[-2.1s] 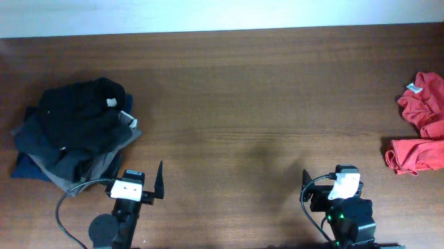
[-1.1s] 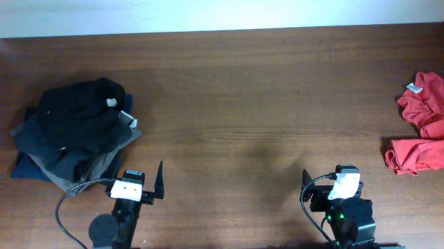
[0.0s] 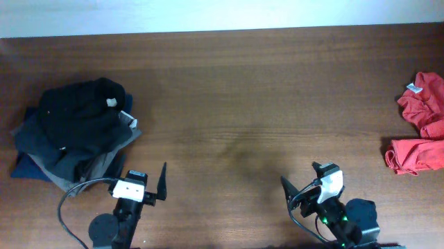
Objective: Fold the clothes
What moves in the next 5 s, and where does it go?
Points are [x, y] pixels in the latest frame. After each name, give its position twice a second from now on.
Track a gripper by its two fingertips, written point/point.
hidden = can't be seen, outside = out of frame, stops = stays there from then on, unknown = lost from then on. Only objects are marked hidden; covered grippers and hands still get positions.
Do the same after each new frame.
red T-shirt: [425, 127] [425, 127] [425, 127] [425, 127] [425, 127] [425, 127] [418, 125] [328, 110] [288, 104] [283, 103] [277, 102]
robot's left gripper: [126, 154]/[164, 163] [111, 137]/[155, 149] [116, 114]/[154, 121] [122, 112]/[158, 118] [122, 112]/[158, 118] [122, 112]/[158, 118] [122, 112]/[158, 118] [108, 98]/[148, 104] [111, 107]/[150, 112] [204, 117]/[226, 130] [241, 134]/[261, 142]
robot's right gripper: [282, 177]/[311, 163] [291, 161]/[324, 145] [288, 121]/[323, 116] [389, 70]/[407, 86] [396, 89]/[414, 106] [403, 102]/[407, 105] [378, 94]/[378, 94] [246, 71]/[246, 71] [209, 99]/[224, 96] [319, 75]/[336, 84] [343, 82]/[358, 94]

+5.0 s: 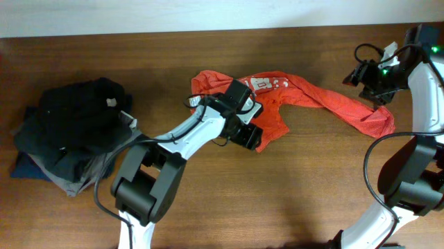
red T-shirt: [277, 102] [260, 108] [243, 113] [232, 116] [231, 117] [229, 118] [228, 118] [228, 118] [228, 118] [228, 118] [244, 117]
robot's left gripper: [241, 134]/[261, 142] [257, 143]/[257, 143] [193, 125]/[193, 125] [156, 119]/[156, 119] [156, 119]/[156, 119] [148, 125]/[148, 125] stops
robot's right gripper: [343, 82]/[358, 94] [343, 82]/[362, 96] [346, 97]/[368, 110] [331, 116]/[352, 129] [318, 136]/[319, 136] [331, 117]/[337, 126] [319, 142]/[330, 150] [323, 121]/[332, 128] [309, 117]/[322, 122] [313, 123]/[321, 126] [332, 107]/[332, 107]

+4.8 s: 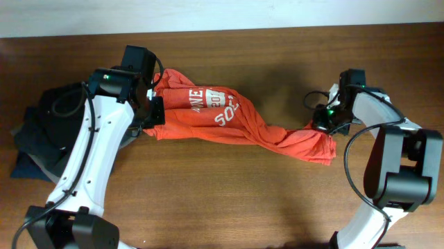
red T-shirt: [228, 118] [267, 115] [262, 119] [259, 121] [259, 121] [254, 118] [245, 112] [241, 107] [252, 112] [273, 124] [271, 136]
robot's left gripper: [147, 123]/[147, 123] [144, 125]/[144, 125] [136, 127]/[136, 127] [137, 122]/[137, 122] [137, 122]/[137, 122] [137, 122]/[137, 122] [124, 100]/[124, 100] [91, 63]/[91, 63] [48, 90]/[48, 90] [127, 35]/[127, 35] [165, 32]/[184, 34]
robot's right gripper: [315, 129]/[316, 129] [393, 62]/[393, 62] [391, 63]/[409, 72] [343, 117]/[362, 129] [310, 162]/[326, 172] [315, 161]/[315, 161] [396, 90]/[396, 91] [427, 71]/[427, 71] outside [438, 61]/[441, 63] [379, 35]/[395, 46]

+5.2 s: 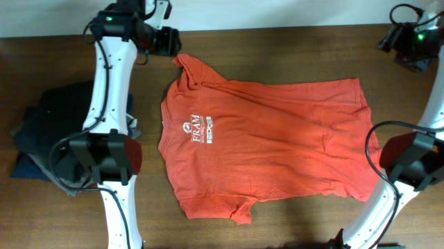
red T-shirt: [265, 140] [265, 140] [265, 140] [265, 140] [265, 140] [265, 140] [269, 137] [272, 134] stops
robot's left gripper: [159, 47]/[179, 48] [165, 76]/[179, 77] [165, 84]/[181, 85] [182, 115]/[196, 117] [181, 119]/[195, 121] [182, 120]/[197, 122] [182, 120]/[197, 122] [183, 120]/[196, 122] [154, 106]/[169, 106] [151, 135]/[169, 135] [187, 200]/[201, 200]
robot's right gripper: [377, 47]/[395, 60] [352, 77]/[352, 77] [333, 72]/[350, 80] [350, 76]/[368, 85] [342, 73]/[355, 80] [347, 76]/[348, 76] [365, 47]/[365, 47] [358, 57]/[374, 68] [403, 65]/[416, 80] [414, 66]/[432, 86] [379, 88]/[400, 106]

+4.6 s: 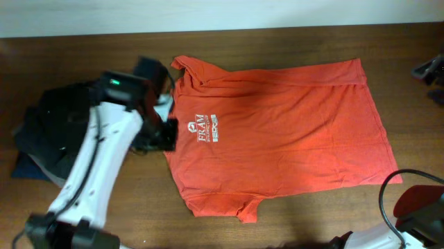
robot's left gripper: [159, 154]/[175, 153] [195, 207]/[212, 210] [200, 207]/[216, 213] [200, 216]/[200, 216] [206, 203]/[206, 203] [202, 208]/[202, 208] [201, 208]/[201, 208] [199, 211]/[199, 211] [196, 212]/[196, 212] [193, 208]/[193, 208] [194, 207]/[194, 207]
robot's right gripper: [407, 74]/[425, 94] [373, 91]/[394, 108] [372, 93]/[395, 110] [372, 96]/[396, 114] [388, 155]/[401, 171] [386, 181]/[395, 197] [388, 185]/[392, 194] [389, 193]/[390, 193] [403, 170]/[403, 170] [397, 173]/[403, 184] [374, 185]/[384, 205]

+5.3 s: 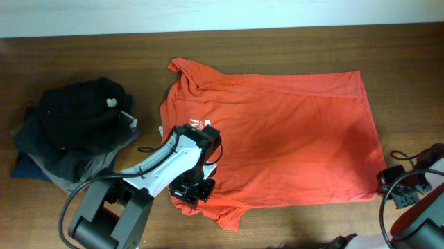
red T-shirt: [268, 141] [266, 137] [265, 126] [266, 117] stops
robot's left gripper: [194, 208]/[194, 208] [192, 209]/[192, 209] [188, 173]/[188, 173] [189, 144]/[189, 144] [175, 144]/[189, 150] [202, 153]/[214, 165] [205, 151]/[214, 162] [215, 138]/[215, 138] [216, 122]/[223, 132] [205, 135]/[213, 145] [191, 135]/[205, 149]
robot's right gripper: [378, 193]/[378, 193] [386, 181]/[386, 181] [375, 136]/[375, 137] [379, 123]/[379, 123] [372, 119]/[382, 134] [370, 122]/[380, 138] [369, 124]/[379, 140] [368, 124]/[379, 140] stops

